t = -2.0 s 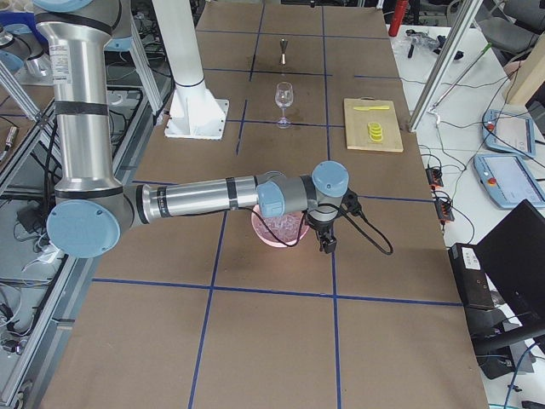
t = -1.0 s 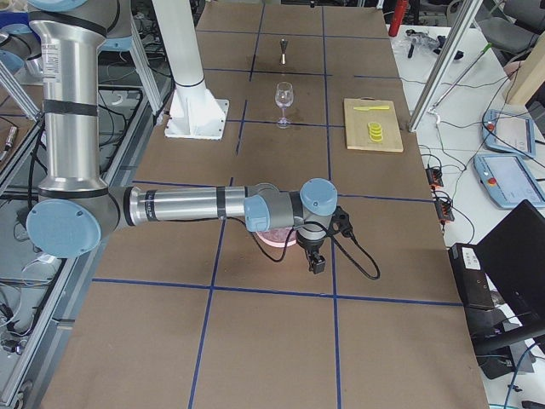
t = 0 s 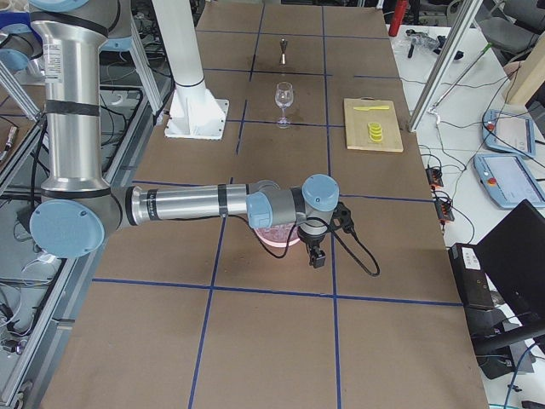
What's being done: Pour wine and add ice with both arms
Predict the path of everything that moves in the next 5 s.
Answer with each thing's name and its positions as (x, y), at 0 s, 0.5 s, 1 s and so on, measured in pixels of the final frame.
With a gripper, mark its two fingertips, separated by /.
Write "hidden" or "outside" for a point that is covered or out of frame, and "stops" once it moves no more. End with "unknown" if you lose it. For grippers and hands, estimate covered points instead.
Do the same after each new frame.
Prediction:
robot's left gripper: (317, 3)/(310, 8) (304, 12)/(298, 17) (282, 28)/(277, 33) (272, 36)/(267, 40) (265, 48)/(261, 53) (273, 49)/(269, 56) (280, 47)/(278, 56) (282, 48)/(281, 56) (283, 53)/(282, 60) (284, 55)/(284, 59) (286, 52)/(286, 54)
robot's right gripper: (301, 236)/(312, 262) (303, 230)/(313, 256) (302, 231)/(311, 256) (300, 229)/(309, 254) stops

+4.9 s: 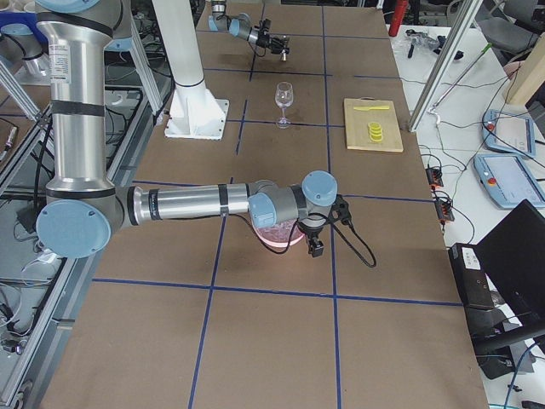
steel jigger: (284, 49) (284, 51) (284, 54) (285, 56) (288, 61) (290, 64) stops
robot's left gripper: (286, 53)/(285, 55) (287, 46)/(286, 49) (286, 52)/(284, 54) (287, 62)/(286, 65) (294, 70)/(292, 74) stops

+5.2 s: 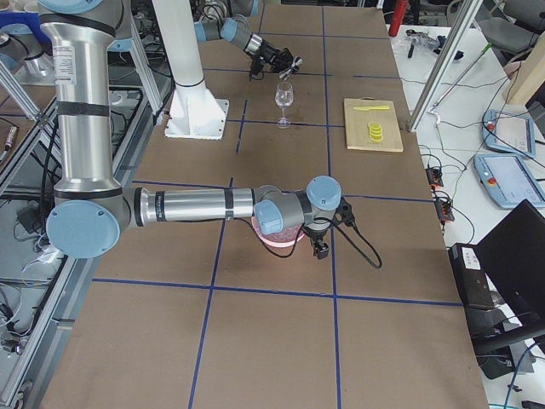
steel jigger: (290, 68) (292, 61) (291, 55) (291, 53) (290, 53) (290, 53) (288, 54) (287, 56) stops
robot's left gripper: (296, 72)/(293, 74) (298, 65)/(295, 69) (295, 60)/(293, 64) (292, 53)/(290, 56) (291, 53)/(290, 55) (291, 57)/(290, 59) (288, 60)/(287, 62) (288, 62)/(287, 63) (287, 62)/(286, 64) (287, 60)/(284, 65) (282, 56)/(276, 64)

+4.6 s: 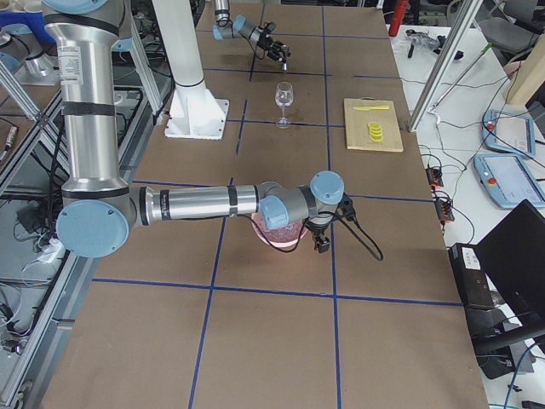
clear ice cube: hidden hidden (279, 228) (279, 228) (279, 228) (279, 228) (279, 228) (286, 213) (296, 193) (305, 173) (298, 141)
robot's left gripper: (287, 59)/(283, 65) (280, 56)/(272, 63) (272, 48)/(263, 55) (280, 36)/(270, 43) (288, 27)/(279, 35) (291, 24)/(283, 33) stops
robot's right gripper: (305, 223)/(316, 247) (305, 223)/(316, 246) (310, 213)/(317, 237) (301, 201)/(303, 224) (282, 204)/(281, 227) (282, 208)/(282, 227) (282, 216)/(282, 229) (281, 222)/(280, 227) (287, 208)/(287, 214) (308, 166)/(308, 172) (310, 114)/(309, 120)

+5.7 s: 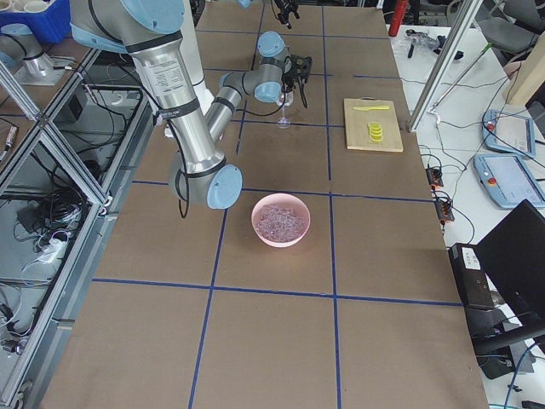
robot's left gripper: (294, 23)/(287, 32) (294, 23)/(287, 32) (294, 23)/(287, 32) (294, 23)/(287, 32) (292, 25)/(284, 33) (305, 14)/(298, 23) (309, 7)/(304, 15) outside stops
robot's right gripper: (294, 83)/(293, 88) (288, 81)/(287, 86) (287, 80)/(285, 88) (293, 76)/(288, 96) (305, 118)/(301, 140) (315, 189)/(319, 212) (317, 239)/(325, 265) (319, 253)/(328, 281) (323, 249)/(333, 277) stops

